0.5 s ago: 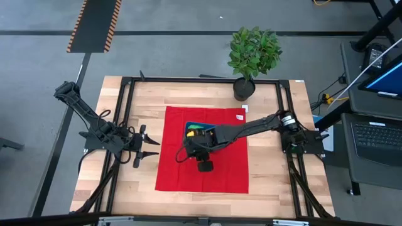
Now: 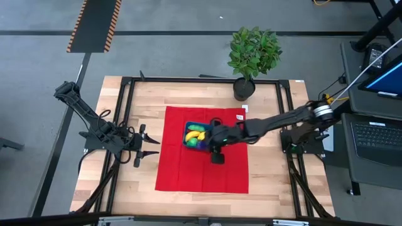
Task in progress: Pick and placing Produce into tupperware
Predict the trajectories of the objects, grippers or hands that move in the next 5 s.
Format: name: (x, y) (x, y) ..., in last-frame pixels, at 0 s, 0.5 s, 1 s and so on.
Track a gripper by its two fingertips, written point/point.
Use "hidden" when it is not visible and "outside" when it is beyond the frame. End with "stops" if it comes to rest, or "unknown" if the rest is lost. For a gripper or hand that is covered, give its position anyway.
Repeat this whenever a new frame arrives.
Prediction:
purple toy grapes: (202, 144) (209, 138) (217, 132) (218, 128) (216, 127) (212, 129) (211, 130) stops
robot's right gripper: (202, 149)/(202, 143) (211, 140)/(211, 135) (217, 135)/(217, 130) (218, 125)/(219, 120) (213, 130)/(214, 125) (211, 131)/(212, 126) (211, 134)/(212, 129) (209, 134)/(210, 129) (207, 133)/(208, 127) (206, 133)/(208, 125) (210, 138)/(211, 129)

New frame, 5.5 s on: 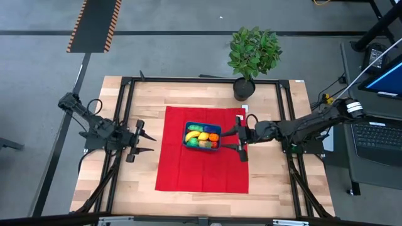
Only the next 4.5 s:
robot's left gripper: (156, 142)/(154, 150) (158, 134)/(157, 142) (161, 131)/(159, 139) stops
robot's right gripper: (221, 146)/(220, 137) (229, 142)/(228, 133) (241, 141)/(240, 134) (242, 138)/(242, 131) (242, 137)/(242, 131) (252, 130)/(252, 124) stops

